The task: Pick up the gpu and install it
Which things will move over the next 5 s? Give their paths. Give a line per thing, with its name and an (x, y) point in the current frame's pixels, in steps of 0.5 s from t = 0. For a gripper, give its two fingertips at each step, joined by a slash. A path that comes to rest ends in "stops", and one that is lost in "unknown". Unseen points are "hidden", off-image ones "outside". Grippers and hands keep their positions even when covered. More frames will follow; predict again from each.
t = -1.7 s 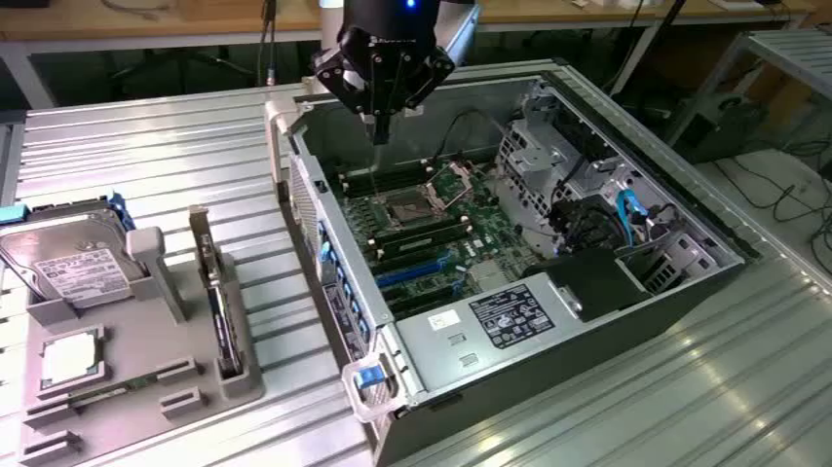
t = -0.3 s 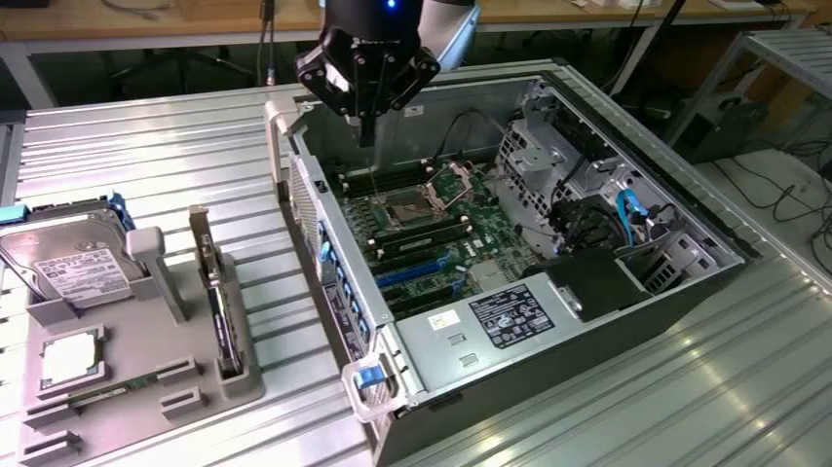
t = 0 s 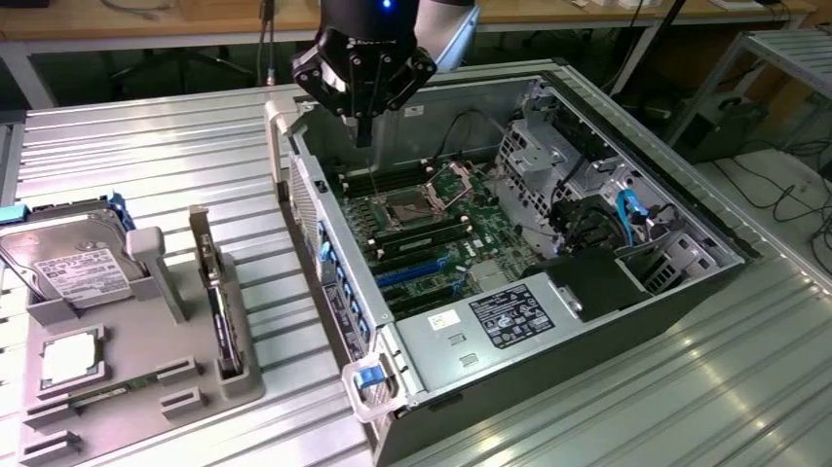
gripper: (362, 141)/(362, 141) (356, 142)/(355, 142) (348, 144)/(347, 144) (342, 144)/(342, 145) (337, 145)/(337, 145) (333, 146)/(333, 146) (330, 147)/(329, 147) (326, 147)/(326, 147) (322, 148)/(322, 148) (318, 148)/(318, 149) (314, 149)/(313, 149)

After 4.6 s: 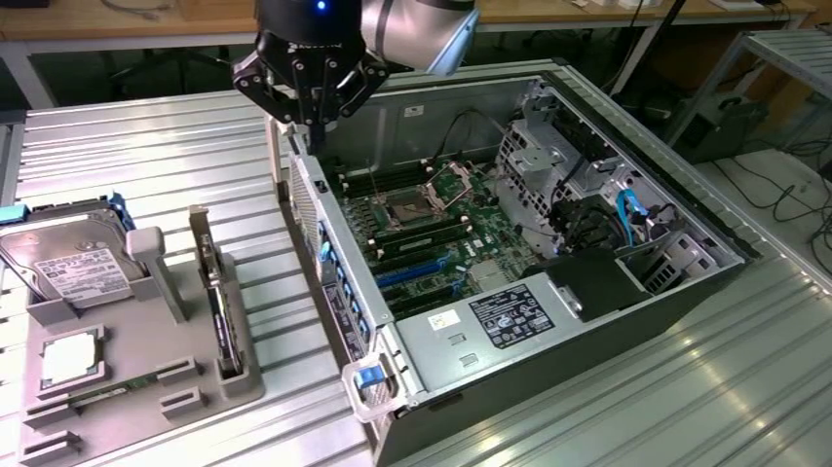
gripper: (318, 149)/(317, 149) (313, 149)/(312, 150) (308, 150)/(307, 150) (303, 151)/(302, 151) (297, 152)/(296, 152) (292, 153)/(291, 153) (286, 154)/(286, 154) (281, 155)/(281, 155) (276, 156)/(275, 156) (266, 157)/(266, 157) (258, 160)/(257, 160)

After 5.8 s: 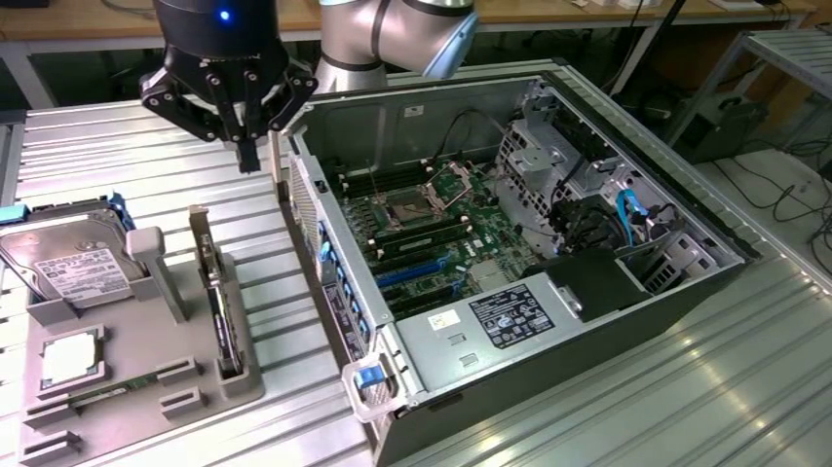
gripper: (252, 165)/(251, 165) (241, 169)/(240, 169) (230, 173)/(229, 174) (216, 179)/(215, 179) (201, 185)/(201, 185) (187, 190)/(187, 190) (177, 195)/(176, 195) (176, 195)/(175, 196) (176, 195)/(175, 196) (176, 195)/(175, 196) (183, 194)/(168, 198)

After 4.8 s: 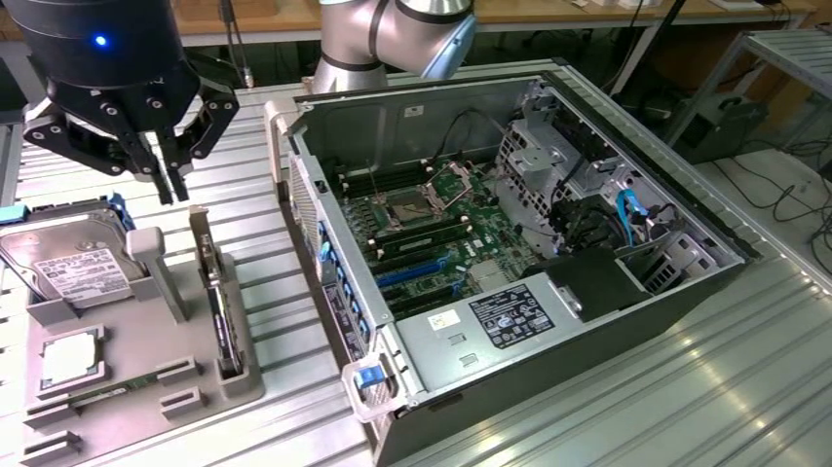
gripper: (176, 195)/(174, 196) (188, 193)/(162, 199) (202, 188)/(146, 200) (208, 191)/(142, 206) (211, 198)/(145, 213) (213, 203)/(149, 218) (215, 207)/(151, 222) (217, 212)/(154, 227) (220, 223)/(158, 238) (221, 228)/(160, 244) (222, 233)/(162, 248)

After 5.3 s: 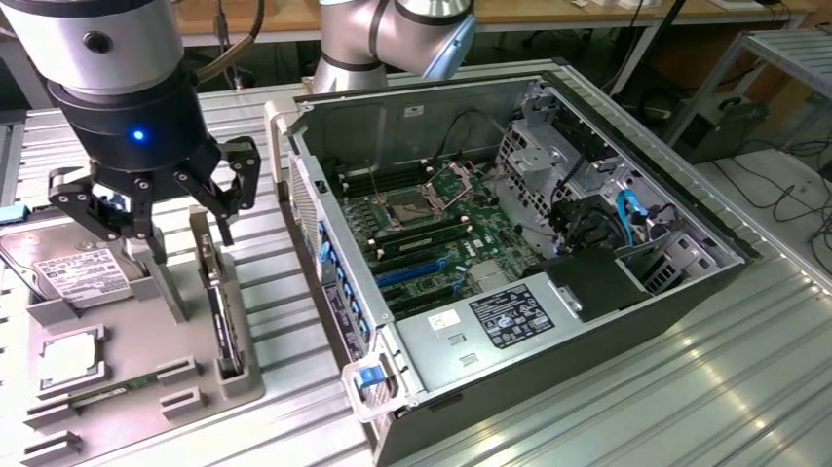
gripper: (224, 238)/(165, 253) (226, 247)/(167, 262) (228, 253)/(170, 269) (230, 259)/(172, 275) (231, 263)/(174, 279) (232, 265)/(176, 281) (232, 267)/(177, 283) (233, 270)/(178, 286) (234, 273)/(179, 289) (235, 276)/(181, 292) (236, 280)/(183, 296)

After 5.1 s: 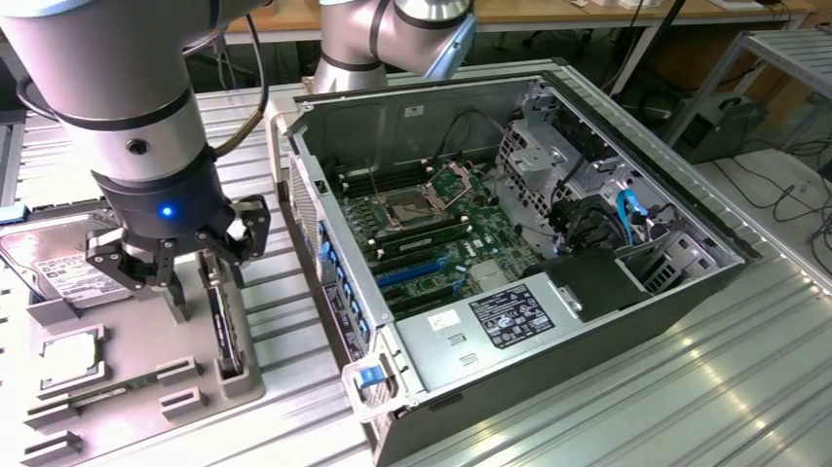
gripper: (237, 281)/(184, 297) (238, 284)/(185, 299) (238, 286)/(186, 301) (239, 289)/(187, 304) (240, 293)/(189, 307) (242, 298)/(191, 311) (243, 302)/(193, 315) (244, 306)/(195, 320) (246, 311)/(197, 324) stops

